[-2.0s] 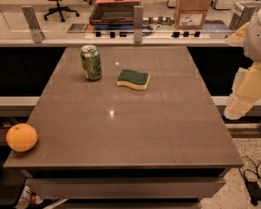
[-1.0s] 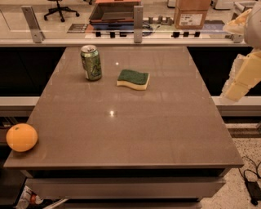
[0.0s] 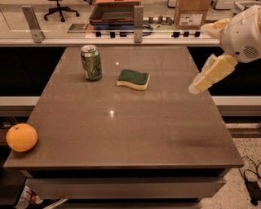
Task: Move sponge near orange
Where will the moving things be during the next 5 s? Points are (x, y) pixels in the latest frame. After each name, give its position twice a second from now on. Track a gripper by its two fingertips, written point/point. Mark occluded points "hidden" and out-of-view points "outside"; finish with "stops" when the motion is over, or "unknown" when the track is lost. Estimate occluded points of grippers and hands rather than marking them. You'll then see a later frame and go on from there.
robot gripper with cream fingers: (193, 89)/(203, 29) (169, 91)/(180, 37) (155, 92)/(165, 44) (145, 92)/(155, 49) (136, 92)/(145, 54) (137, 94)/(144, 61) (137, 94)/(141, 72) (137, 92)/(140, 74) stops

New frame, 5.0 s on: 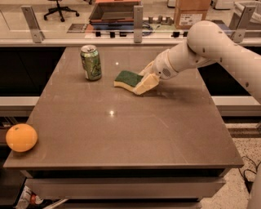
green and yellow sponge: (131, 82) (131, 82) (135, 79) (140, 74) (144, 70) (138, 73) (128, 81) (117, 92) (108, 104) (103, 112) (100, 118)
robot gripper with cream fingers: (137, 91)/(139, 75) (137, 91)/(139, 75) (141, 89)/(143, 72) (148, 85)/(149, 67) (153, 81)/(152, 62) (148, 84)/(145, 65) (139, 92)/(135, 71) (129, 104)/(125, 82) (119, 117)/(115, 93) (115, 123)/(110, 101) (112, 128)/(106, 107)

